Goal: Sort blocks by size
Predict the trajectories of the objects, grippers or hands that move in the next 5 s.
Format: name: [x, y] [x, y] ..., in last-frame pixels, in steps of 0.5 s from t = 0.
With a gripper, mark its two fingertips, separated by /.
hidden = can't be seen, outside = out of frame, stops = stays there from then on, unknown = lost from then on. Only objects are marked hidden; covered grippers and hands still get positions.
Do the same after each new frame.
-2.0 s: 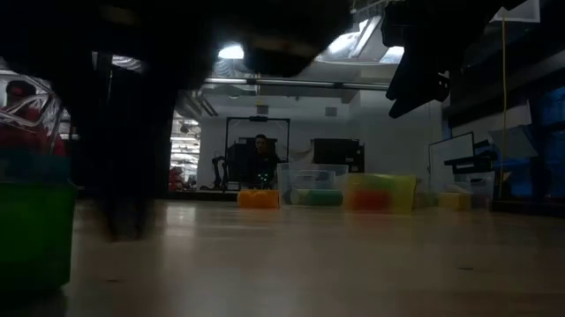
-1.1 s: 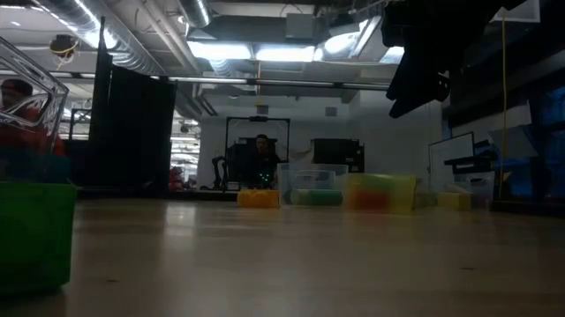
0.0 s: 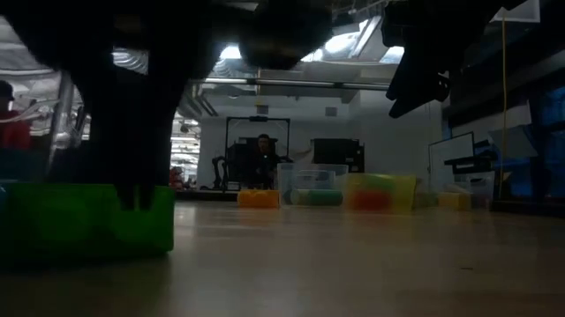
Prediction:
green two-stud block: [88, 224] [88, 224] [88, 224] [88, 224] [88, 224] [88, 224] [81, 204] [72, 203] [232, 163] [314, 147] [343, 148]
clear glossy plastic container: [31, 116] [40, 99] [26, 85] [5, 81] stops
robot's left gripper: [122, 212]/[121, 212] [179, 87]/[179, 87] outside outside [122, 62]/[85, 34] [149, 169]/[137, 167] [132, 206]/[119, 215] [131, 211]/[122, 215] [232, 178]/[232, 178] [358, 140]/[358, 140] [365, 112]/[366, 112]
robot's right gripper: [387, 99]/[391, 116] [387, 99]/[391, 117] [387, 100]/[391, 116] [387, 100]/[391, 116] [387, 99]/[391, 116] [387, 100]/[391, 116] [387, 99]/[391, 116] [387, 99]/[391, 116] [391, 44]/[392, 68] [444, 10]/[439, 37] [455, 20]/[444, 48]

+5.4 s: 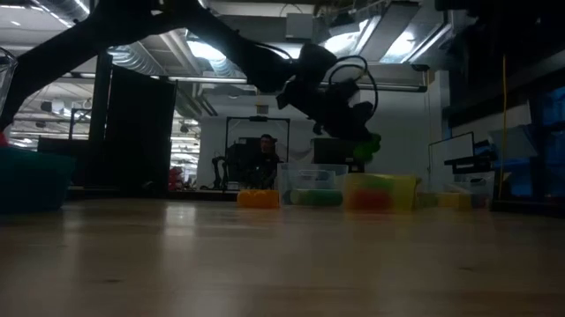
green two-stud block: [367, 148] [367, 157] [374, 186] stops
robot's left gripper: [367, 136]/[371, 135] [362, 137]/[371, 137] [358, 151]/[366, 151] [378, 135]/[388, 133] [396, 137]/[405, 137] [377, 134]/[385, 133] [373, 142]/[380, 141] [384, 137]/[391, 136] [377, 143]/[383, 142] [347, 89]/[352, 84] [257, 12]/[261, 4]
robot's right gripper: [497, 59]/[474, 81] [539, 79]/[516, 102] outside outside outside outside outside outside outside outside outside

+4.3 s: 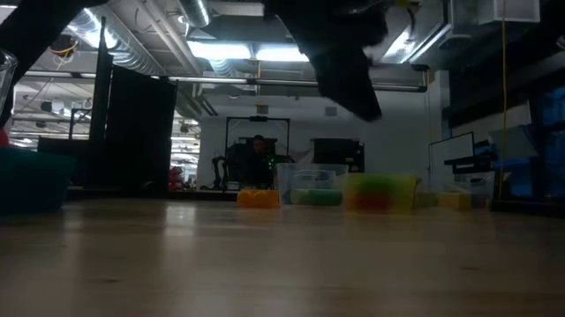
robot's left gripper: [371, 122]/[376, 119] [295, 38]/[300, 31] outside outside outside outside outside outside outside outside outside
robot's right gripper: outside outside outside outside/[347, 8] [199, 22]/[206, 46] outside outside outside outside outside outside

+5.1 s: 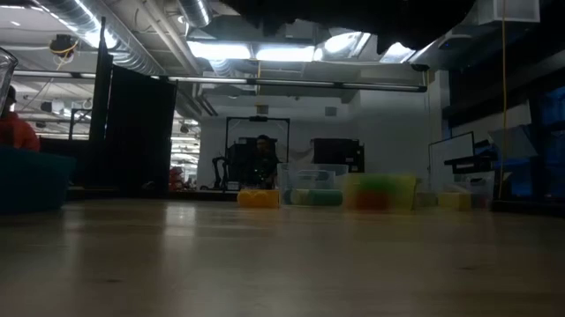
blue block: hidden hidden [17, 125] [13, 144] [15, 154] [18, 168] stops
robot's left gripper: outside [51, 53]/[42, 50] outside outside outside [18, 97]/outside [111, 72]/[100, 62] [126, 66]/[115, 54] stops
robot's right gripper: outside [246, 47]/[246, 64] [354, 98]/[347, 125] [425, 112]/[404, 138] [460, 103]/[430, 133] [551, 152]/[543, 161] outside outside outside outside outside

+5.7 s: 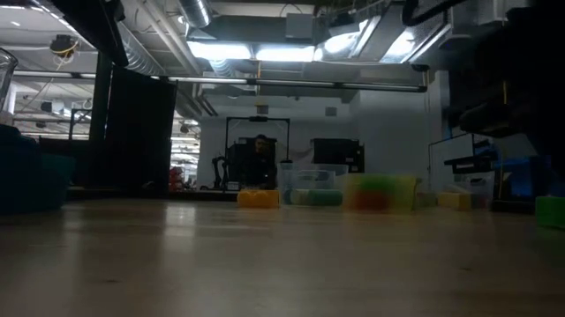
long green block: [551, 212] [551, 212] [551, 212] [552, 212] [554, 211] [556, 209] [557, 207] [556, 216] [549, 216] [316, 104] [113, 4]
robot's left gripper: [127, 66]/[116, 53] [127, 66]/[117, 53] [128, 66]/[117, 53] [128, 66]/[117, 53] [128, 66]/[117, 53] [127, 66]/[117, 53] [127, 66]/[116, 54] [129, 65]/[117, 53] [138, 30]/[126, 16] [143, 12]/outside [147, 15]/[138, 6]
robot's right gripper: outside [555, 204]/[537, 207] outside outside outside outside outside outside outside [337, 75]/[337, 75] outside

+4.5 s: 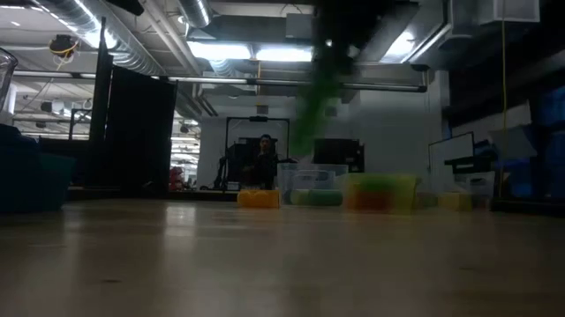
long green block: [316, 104] [113, 4] hidden hidden hidden hidden hidden hidden hidden hidden hidden
orange block: [259, 199] [259, 199] [259, 199] [259, 199] [259, 199] [259, 199] [259, 199] [259, 199] [258, 199] [254, 199] [244, 200]
robot's left gripper: [143, 12]/outside [147, 15]/[138, 6] [152, 20]/[145, 13] [155, 23]/[149, 16] [157, 32]/[154, 24] [187, 69]/[188, 65] [246, 103]/[247, 99] [265, 164]/[268, 166] [265, 181]/[269, 183] [254, 192]/[261, 191] [246, 197]/[254, 190]
robot's right gripper: [337, 75]/[337, 75] outside outside outside outside [292, 51]/[285, 60] [370, 78]/[359, 81] [418, 85]/[406, 87] [436, 120]/[427, 121] [459, 124]/[450, 125] [453, 130]/[446, 131]

